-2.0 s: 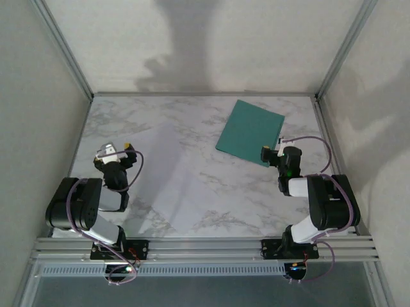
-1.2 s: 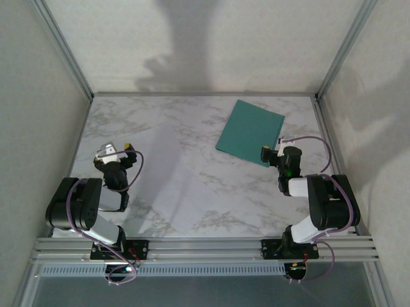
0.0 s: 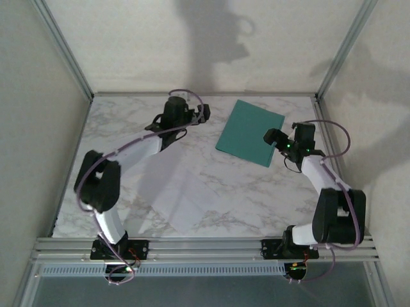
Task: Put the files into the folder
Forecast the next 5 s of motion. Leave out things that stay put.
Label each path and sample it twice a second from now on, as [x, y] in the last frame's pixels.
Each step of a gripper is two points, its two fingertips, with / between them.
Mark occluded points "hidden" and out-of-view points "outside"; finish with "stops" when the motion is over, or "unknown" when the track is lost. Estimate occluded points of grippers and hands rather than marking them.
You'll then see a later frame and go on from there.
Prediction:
green folder: [250, 133] [250, 133] [250, 133] [250, 133] [249, 132] [247, 131] [247, 132] [249, 134] [263, 138] [274, 141] [273, 144]
robot's left gripper: [185, 110]/[205, 108] [206, 126]/[224, 122] [210, 127]/[226, 123] [212, 129]/[228, 125] [219, 132]/[233, 129] [221, 134]/[234, 131] [219, 135]/[232, 132] [221, 142]/[235, 139] [216, 133]/[231, 128] [201, 129]/[218, 124] [188, 128]/[204, 122]
robot's right gripper: [268, 136]/[283, 148] [263, 138]/[277, 151] [261, 140]/[272, 150] [261, 141]/[272, 151] [260, 140]/[271, 150] [257, 138]/[267, 149] [254, 136]/[264, 146] [257, 135]/[260, 138] [266, 138]/[266, 138] [269, 134]/[270, 134] [263, 139]/[265, 139]

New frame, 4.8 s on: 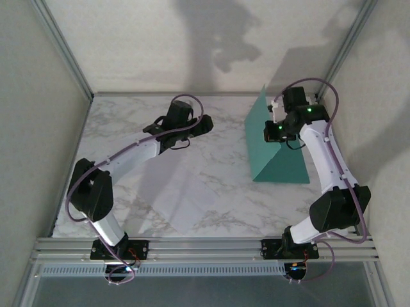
green folder: [274, 143] [272, 145] [270, 146] [266, 146] [256, 150] [247, 154] stops
white paper sheet: [179, 196] [179, 196] [179, 196] [179, 196] [179, 196] [179, 196] [179, 196] [179, 196] [177, 195] [168, 189] [159, 183]
robot's left gripper: [193, 128]/[209, 123] [181, 131]/[197, 124] [175, 128]/[191, 121] [169, 128]/[185, 121] [156, 127]/[173, 119] [155, 130]/[173, 122] [162, 137]/[179, 129] [161, 168]/[178, 160] [151, 185]/[167, 175] [138, 181]/[154, 170] [131, 170]/[147, 158]
robot's right gripper: [267, 138]/[267, 138] [256, 140]/[259, 140] [238, 137]/[252, 137] [218, 126]/[233, 130] [208, 123]/[222, 130] [207, 125]/[221, 131] [207, 126]/[222, 133] [208, 126]/[223, 132] [208, 128]/[222, 134] [206, 129]/[220, 135] [201, 136]/[215, 141]

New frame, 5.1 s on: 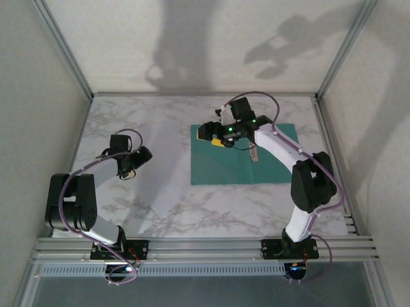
white paper sheet: [157, 182] [157, 182] [157, 182] [157, 182] [157, 182] [151, 182] [144, 181] stops
robot's left gripper: [131, 168]/[147, 156] [128, 155]/[142, 143] [125, 178]/[137, 164] [143, 183]/[154, 171] [148, 191]/[159, 180] [139, 190]/[151, 179] [123, 184]/[135, 170] [120, 190]/[130, 177] stops
robot's right gripper: [198, 138]/[212, 143] [178, 151]/[192, 154] [168, 153]/[183, 154] [166, 157]/[181, 157] [167, 157]/[182, 157] [166, 156]/[182, 157] [165, 162]/[179, 163] [159, 161]/[173, 161] [159, 164]/[172, 164] [159, 167]/[173, 166] [160, 168]/[173, 167]

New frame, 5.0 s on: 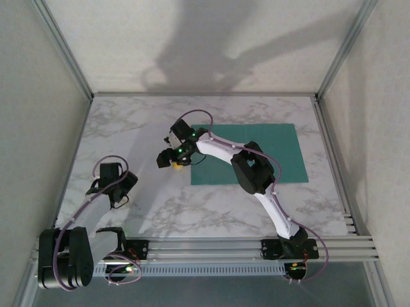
white paper sheet: [141, 181] [142, 181] [144, 178] [146, 176] [148, 175] [148, 175] [148, 174] [148, 174] [147, 172] [148, 171] [154, 164]
robot's left gripper: [122, 190]/[131, 179] [122, 190]/[132, 179] [125, 187]/[135, 176] [128, 185]/[138, 173] [129, 184]/[139, 172] [130, 182]/[139, 171] [130, 182]/[140, 170] [131, 182]/[140, 170] [132, 180]/[141, 168] [129, 166]/[138, 153] [125, 151]/[133, 140]
robot's right gripper: [160, 168]/[173, 167] [161, 172]/[174, 172] [163, 177]/[176, 176] [163, 177]/[177, 177] [160, 178]/[177, 179] [155, 178]/[172, 181] [152, 177]/[168, 180] [150, 176]/[165, 180] [151, 176]/[162, 180] [153, 176]/[160, 178] [155, 161]/[161, 163]

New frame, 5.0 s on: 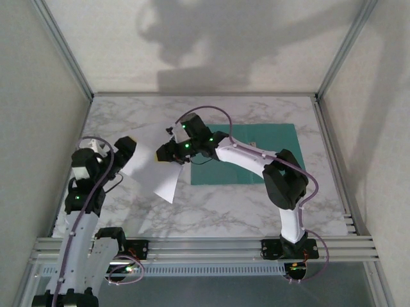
white paper sheet: [154, 164] [165, 155] [178, 129] [180, 121] [179, 122] [178, 123] [177, 124] [178, 124] [176, 128] [176, 131] [186, 127]
robot's left gripper: [125, 151]/[133, 139] [131, 147]/[138, 137] [154, 145]/[160, 138] [166, 141]/[169, 134] [171, 138]/[172, 132] [171, 136]/[170, 130] [170, 135]/[169, 130] [171, 136]/[170, 131] [169, 135]/[169, 133] [169, 133]/[169, 133] [176, 113]/[177, 113]
robot's right gripper: [156, 161]/[161, 163] [168, 151]/[173, 154] [185, 126]/[189, 129] [188, 119]/[192, 122] [188, 119]/[192, 123] [189, 124]/[193, 127] [189, 126]/[193, 129] [191, 127]/[195, 129] [191, 130]/[195, 133] [192, 133]/[200, 138] [211, 133]/[216, 148]

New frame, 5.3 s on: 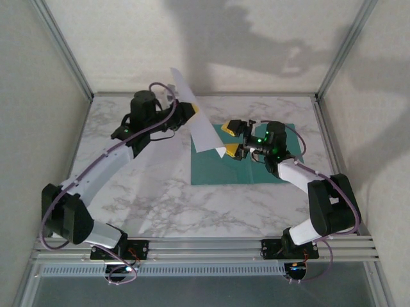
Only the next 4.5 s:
white paper sheet: [199, 117] [217, 116] [216, 137] [214, 143] [211, 141] [209, 144] [208, 144] [209, 138] [230, 142] [262, 138]
robot's left gripper: [198, 110]/[198, 110] [210, 111]/[210, 111] [201, 130]/[201, 130] [200, 135]/[200, 135] [197, 136]/[197, 136] [193, 137]/[194, 137] [192, 136]/[192, 136] [189, 137]/[192, 135] [180, 138]/[190, 135] [210, 158]/[219, 156]
robot's right gripper: [222, 128]/[223, 146] [236, 118]/[231, 136] [237, 116]/[231, 132] [233, 122]/[230, 134] [229, 130]/[228, 138] [226, 134]/[226, 140] [225, 135]/[225, 139] [224, 135]/[224, 135] [234, 136]/[234, 136] [261, 138]/[261, 138]

